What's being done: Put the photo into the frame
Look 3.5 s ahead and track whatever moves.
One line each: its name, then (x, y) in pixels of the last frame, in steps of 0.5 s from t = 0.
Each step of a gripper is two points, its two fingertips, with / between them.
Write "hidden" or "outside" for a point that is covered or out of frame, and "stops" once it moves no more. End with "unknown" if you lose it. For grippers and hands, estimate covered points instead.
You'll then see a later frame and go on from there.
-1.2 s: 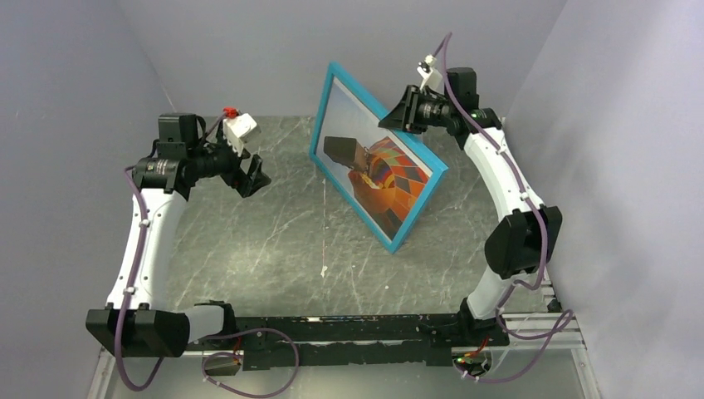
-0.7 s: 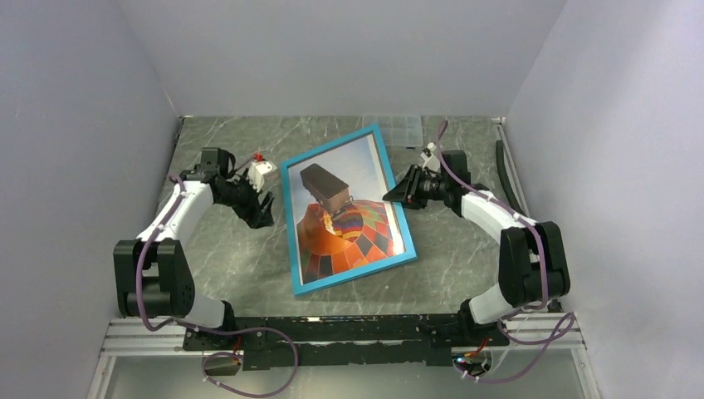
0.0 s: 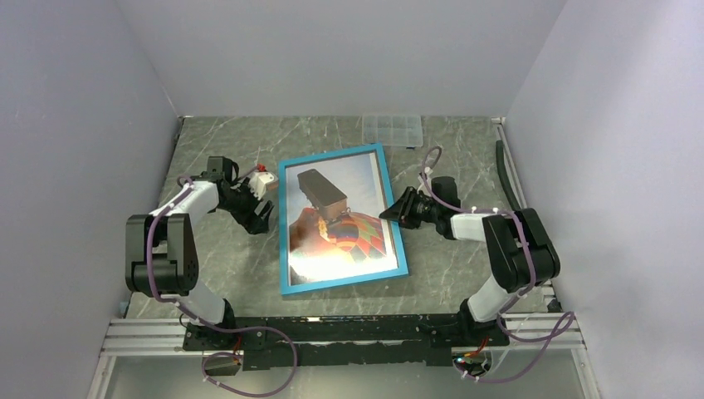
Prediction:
robot's left gripper: (255, 214)/(268, 230) (255, 208)/(272, 222) (247, 198)/(267, 205) (238, 184)/(261, 187) (227, 196)/(251, 197) stops
robot's right gripper: (381, 216)/(385, 219) (384, 209)/(406, 219) (426, 183)/(454, 194) (455, 181)/(484, 195) (460, 179)/(489, 193) (461, 202)/(490, 216) (456, 199)/(486, 208) (457, 191)/(487, 200)

